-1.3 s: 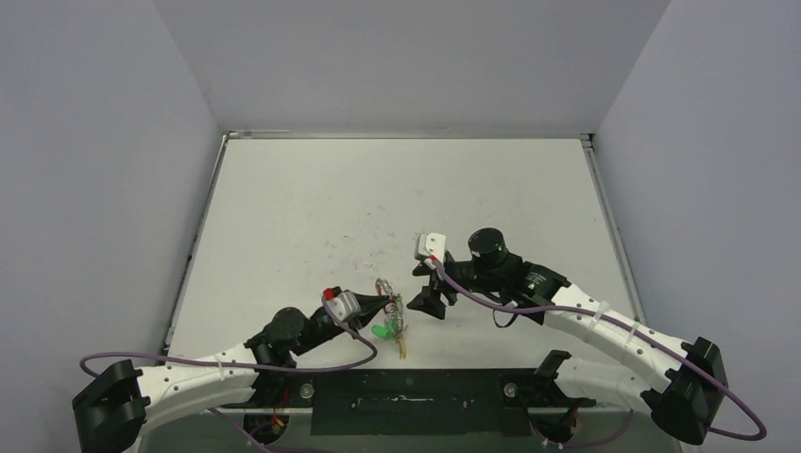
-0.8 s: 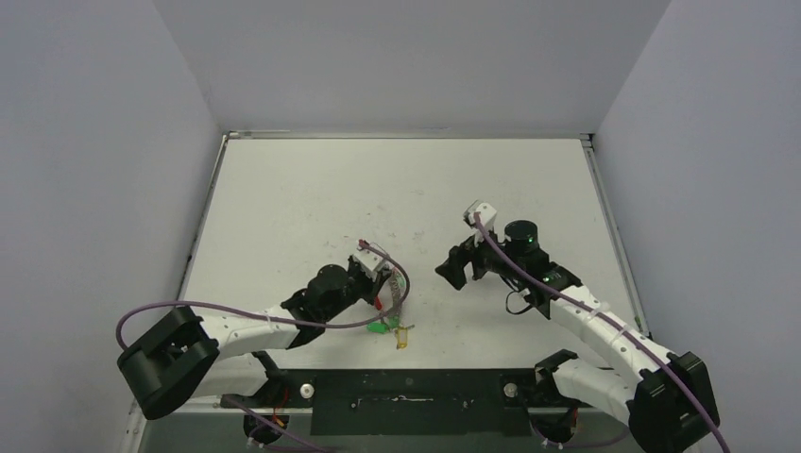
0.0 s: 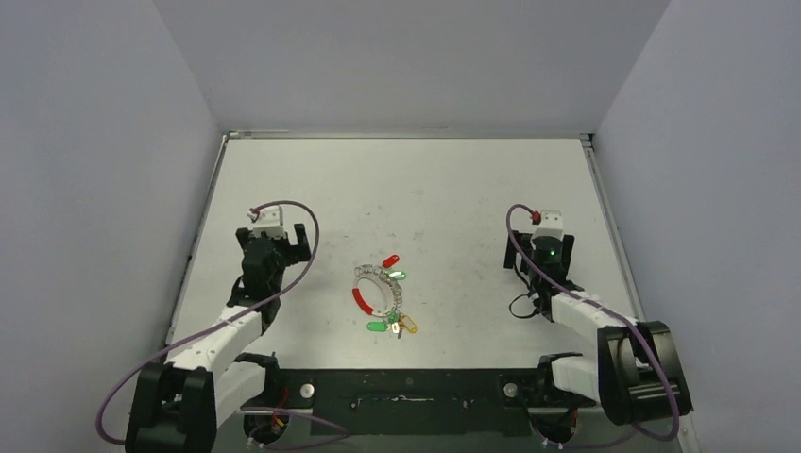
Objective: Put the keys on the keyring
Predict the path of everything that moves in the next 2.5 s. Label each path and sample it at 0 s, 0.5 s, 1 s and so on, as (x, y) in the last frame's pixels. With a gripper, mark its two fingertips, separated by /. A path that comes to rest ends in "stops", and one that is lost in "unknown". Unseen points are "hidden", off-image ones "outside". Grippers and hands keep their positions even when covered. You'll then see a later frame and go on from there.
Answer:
robot's right gripper: (513, 250)/(551, 253) (519, 238)/(556, 243) (516, 230)/(552, 234) stops

